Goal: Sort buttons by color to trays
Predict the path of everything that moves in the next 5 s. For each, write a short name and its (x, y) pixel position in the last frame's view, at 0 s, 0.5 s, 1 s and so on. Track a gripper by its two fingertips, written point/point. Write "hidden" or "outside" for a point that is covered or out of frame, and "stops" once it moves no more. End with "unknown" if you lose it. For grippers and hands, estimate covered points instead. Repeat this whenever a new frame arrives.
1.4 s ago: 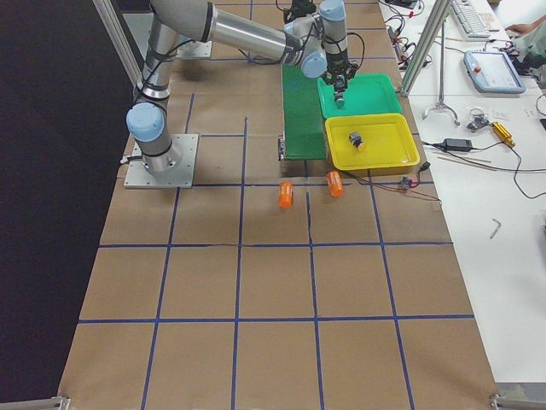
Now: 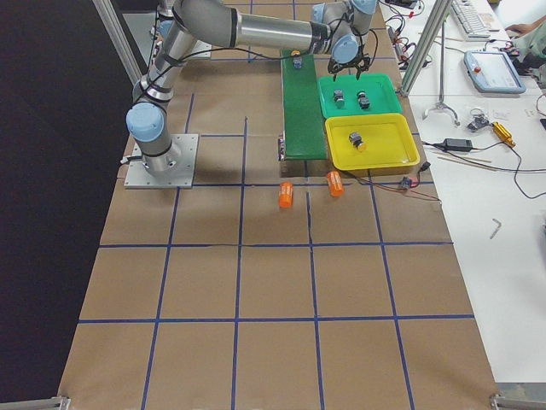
yellow push button: (297, 60) (297, 66) (298, 74) (298, 81) (305, 86) (317, 89) (335, 99) (360, 117) (375, 132) (373, 139) (373, 139)
robot's right gripper: (335, 81)/(357, 80) (307, 70)/(328, 71) (296, 67)/(317, 67) (287, 79)/(307, 78) (290, 92)/(306, 91) (303, 96)/(312, 95) (333, 97)/(343, 95) (365, 119)/(374, 116) (371, 136)/(381, 133) (364, 123)/(388, 120) (338, 93)/(359, 103)

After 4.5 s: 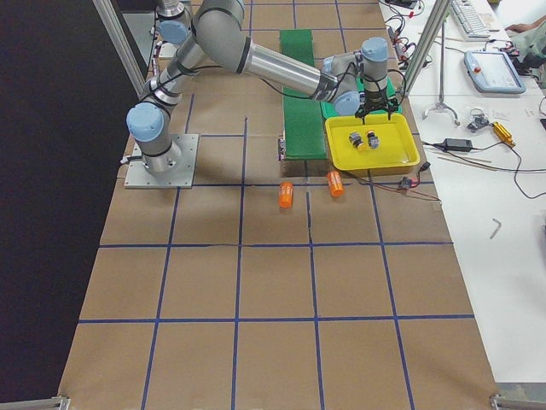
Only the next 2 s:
robot's right gripper: (364, 123)/(387, 119) (338, 93)/(358, 103) (320, 65)/(328, 81) (296, 50)/(299, 66) (290, 55)/(292, 71)

